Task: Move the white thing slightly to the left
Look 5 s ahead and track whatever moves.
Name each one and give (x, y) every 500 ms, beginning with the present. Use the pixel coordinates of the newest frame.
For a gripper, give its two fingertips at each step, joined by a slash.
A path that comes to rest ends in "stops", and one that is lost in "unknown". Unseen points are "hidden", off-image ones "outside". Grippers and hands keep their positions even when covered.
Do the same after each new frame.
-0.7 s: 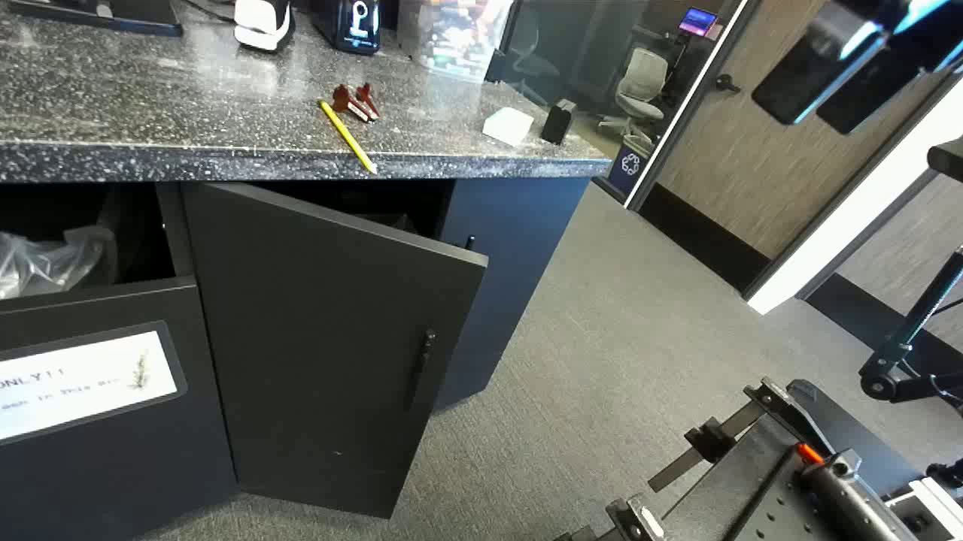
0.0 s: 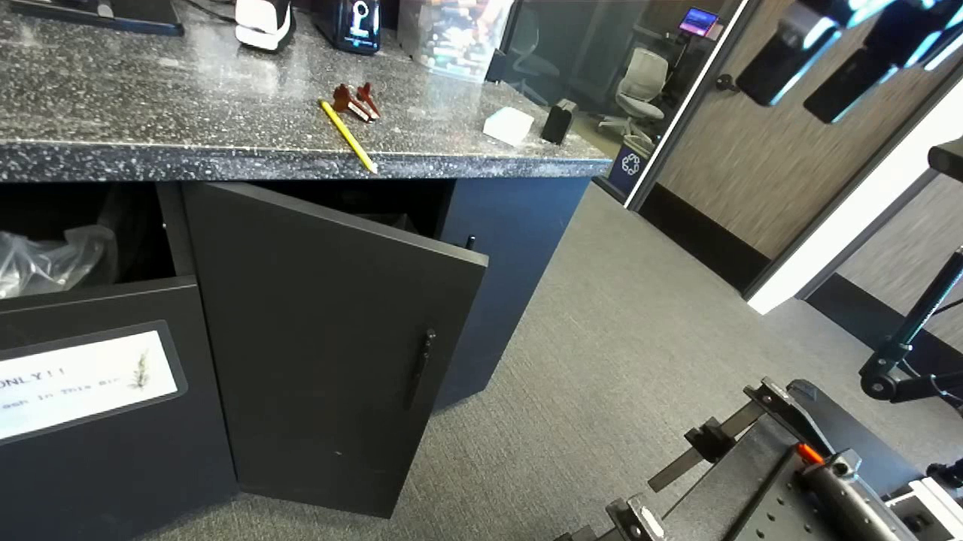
small white box: (507, 125) (507, 125) (507, 125) (507, 125) (507, 125) (507, 125) (504, 123) (476, 98) (447, 79) (431, 78) (430, 104)
gripper: (820, 108)/(760, 89) (736, 109)/(675, 91) (634, 133)/(576, 113) (583, 142)/(528, 119) (541, 135)/(490, 110) (527, 151)/(478, 129) (514, 141)/(482, 128) (499, 124)/(463, 115) (457, 90)/(415, 82) (447, 94)/(407, 86) (452, 120)/(415, 114)

